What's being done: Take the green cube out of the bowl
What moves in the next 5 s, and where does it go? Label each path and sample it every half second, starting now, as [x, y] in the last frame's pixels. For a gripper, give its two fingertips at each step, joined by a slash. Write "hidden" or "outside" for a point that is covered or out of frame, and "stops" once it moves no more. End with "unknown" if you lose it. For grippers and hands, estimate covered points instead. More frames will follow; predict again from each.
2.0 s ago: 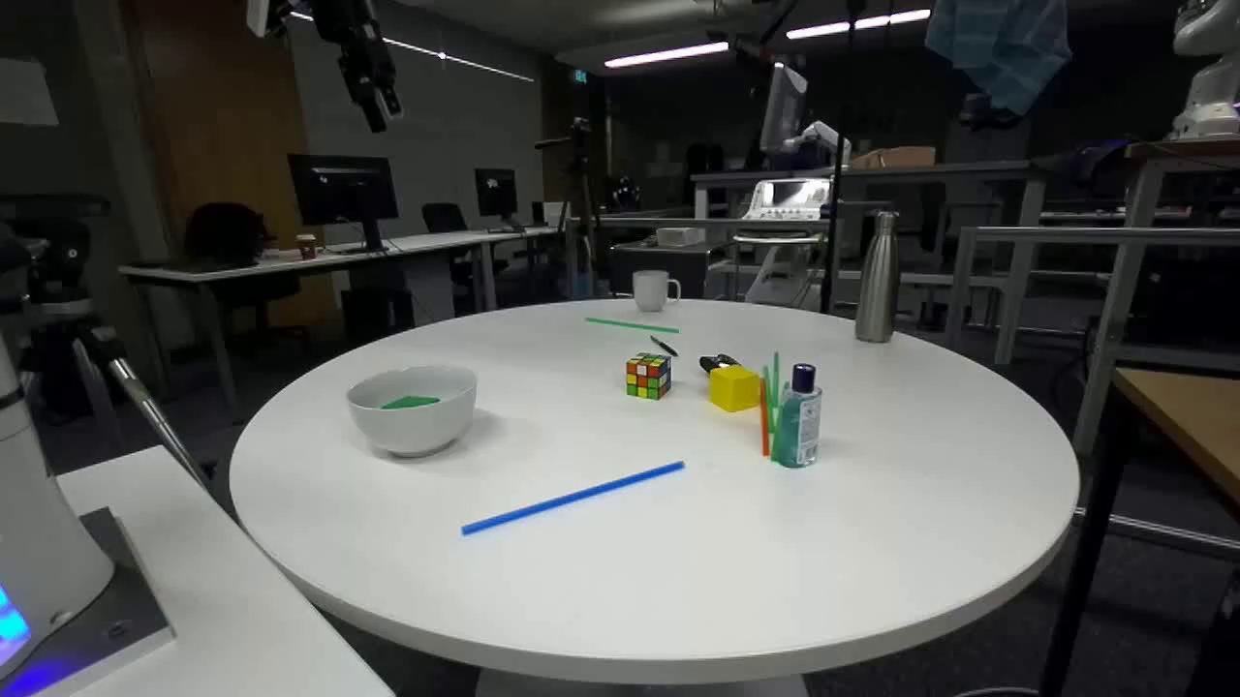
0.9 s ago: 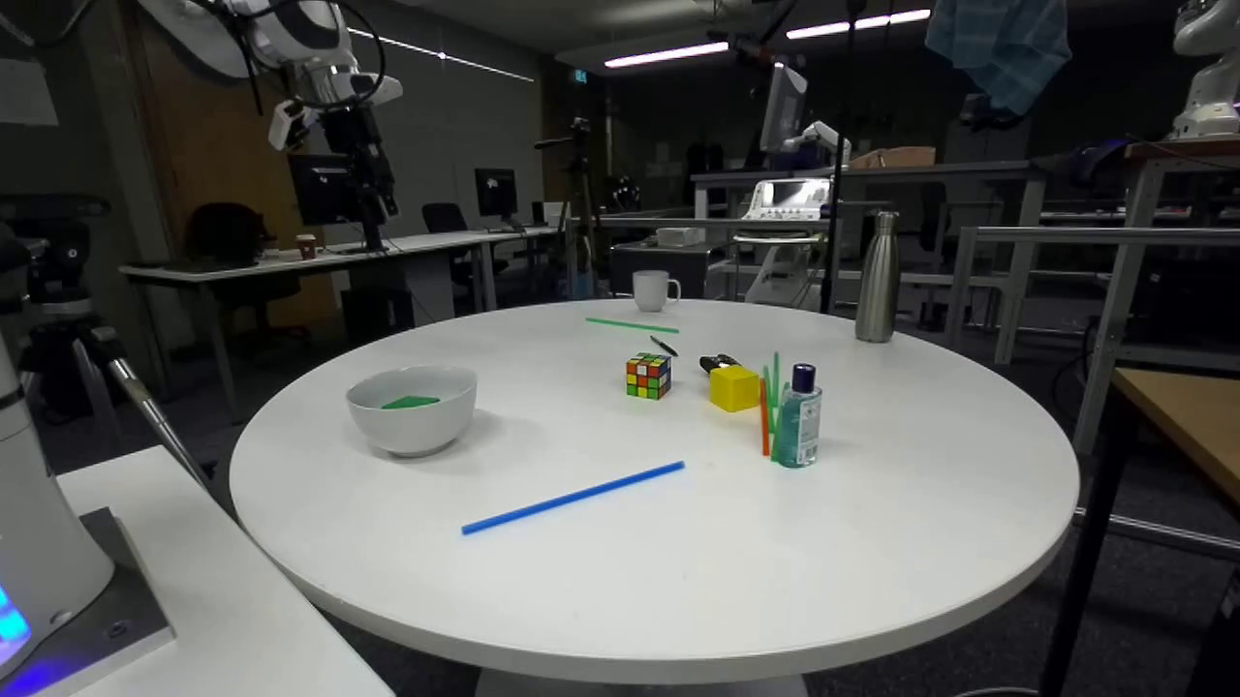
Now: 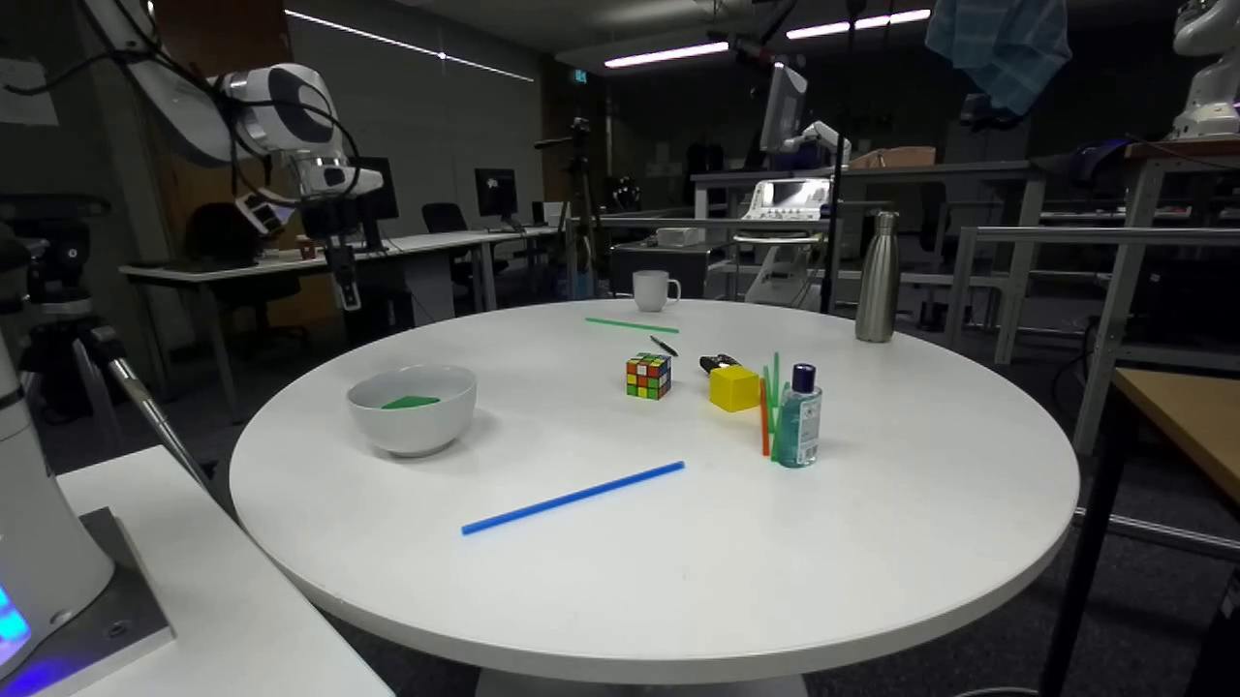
white bowl: [413, 410] [413, 410] [413, 410] [413, 410] [413, 410] [413, 410] [409, 409] [396, 404] [382, 402] [367, 400] [377, 376]
green cube: [413, 416] [413, 416] [413, 416] [413, 416] [413, 416] [413, 416] [409, 415] [397, 412] [383, 409] [370, 406] [381, 382]
gripper: [357, 308]/[357, 308] [372, 316]/[377, 316] [409, 311]/[411, 311] [417, 335]/[417, 329] [410, 355]/[408, 350] [398, 374]/[397, 368] [389, 386]/[389, 380] [379, 397]/[379, 394] [366, 397]/[366, 396] [361, 395]/[361, 394] [372, 373]/[371, 372]

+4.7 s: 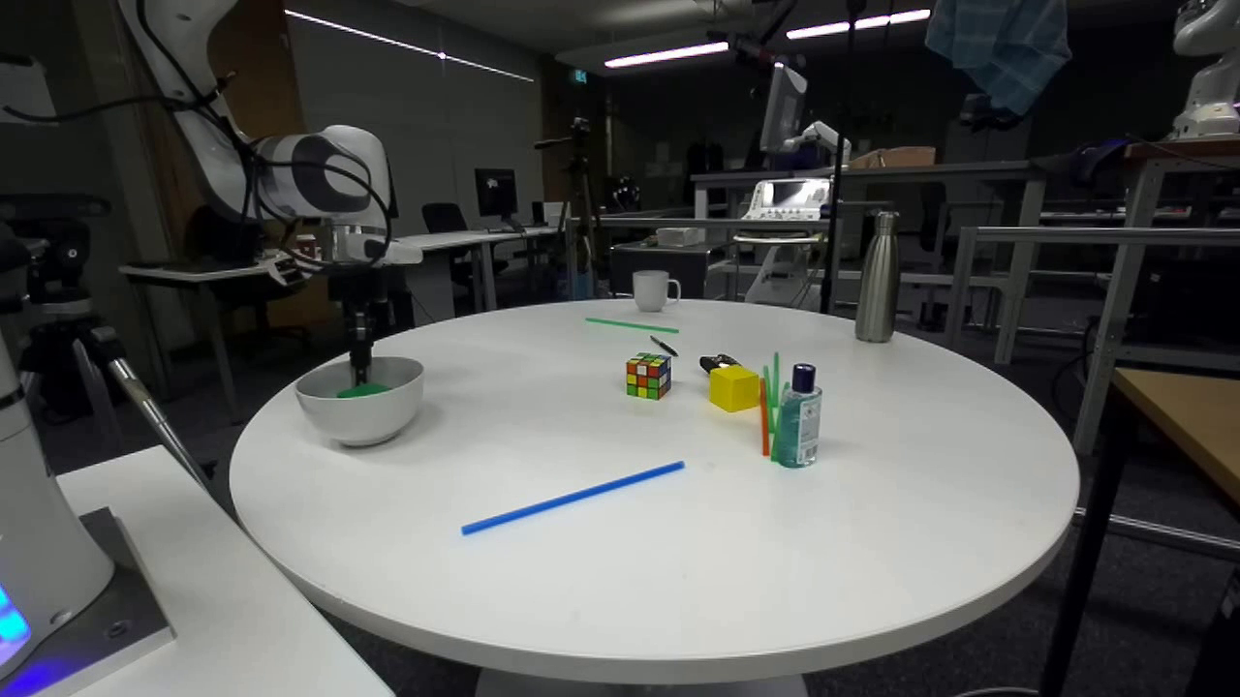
white bowl: [360, 399] [392, 355] [424, 312] [456, 303] [482, 295] [489, 292] [485, 292] [481, 296] [482, 298] [488, 294] [491, 291]
green cube: [364, 405] [395, 362] [426, 319] [458, 311] [483, 302] stops
gripper: [364, 390]/[364, 390] [381, 353]/[380, 353] [418, 312]/[416, 312] [449, 299]/[447, 299] [468, 293]/[465, 293] [472, 290]/[469, 289] [469, 285]/[466, 284] [465, 287]/[463, 285] [465, 287]/[463, 285] [471, 282]/[469, 280] [475, 276]/[472, 273]

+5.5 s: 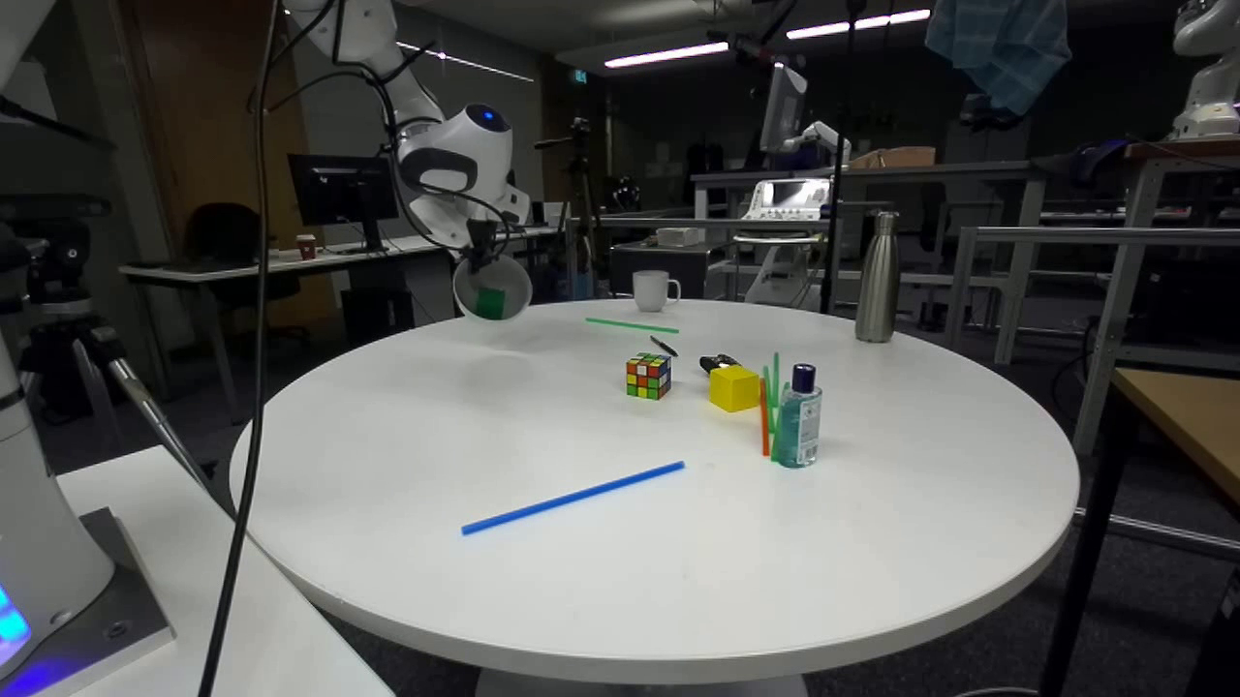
green cube: [490, 302] [488, 302] [488, 299] [488, 294] [488, 291] [490, 289] [490, 291] [495, 312] [507, 352] [530, 376] [539, 376]
gripper: [474, 272]/[471, 269] [472, 269]/[470, 266] [472, 266]/[470, 262] [474, 260]/[472, 256] [476, 254]/[474, 251] [476, 247]/[474, 243] [479, 251]/[477, 247] [478, 248]/[477, 244] [480, 245]/[479, 241] [474, 261]/[472, 257] [466, 283]/[463, 280]

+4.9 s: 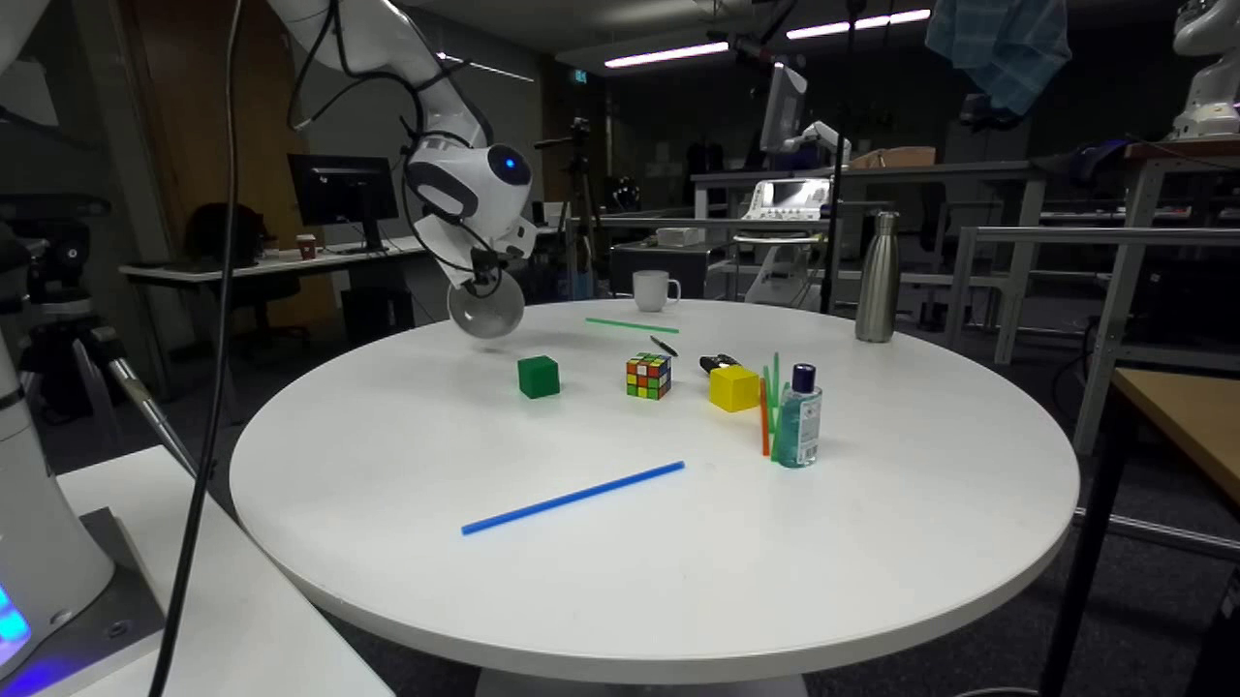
white bowl: [486, 304] [485, 310] [492, 306] [498, 306] [500, 305] [503, 308] [510, 319] [513, 326] [513, 333] stops
gripper: [467, 281]/[465, 278] [463, 293]/[461, 291] [469, 293]/[466, 290] [473, 298]/[469, 297] [474, 299]/[470, 299] [473, 302]/[469, 302] [483, 316]/[479, 316] [486, 326]/[482, 326] [485, 334]/[481, 334] stops

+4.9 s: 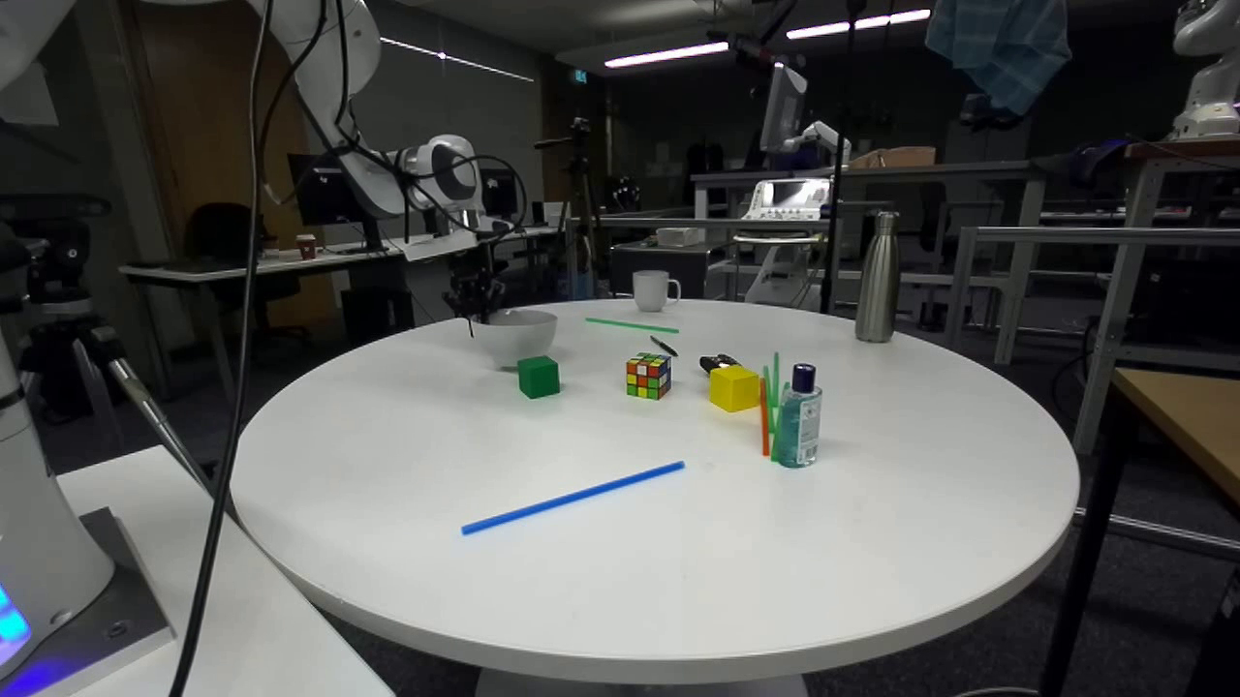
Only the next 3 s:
gripper: [486, 337]/[481, 338] [485, 340]/[479, 341] [500, 329]/[471, 333] [506, 310]/[468, 317] [488, 284]/[453, 292] [448, 252]/[422, 258] [398, 201]/[383, 217]

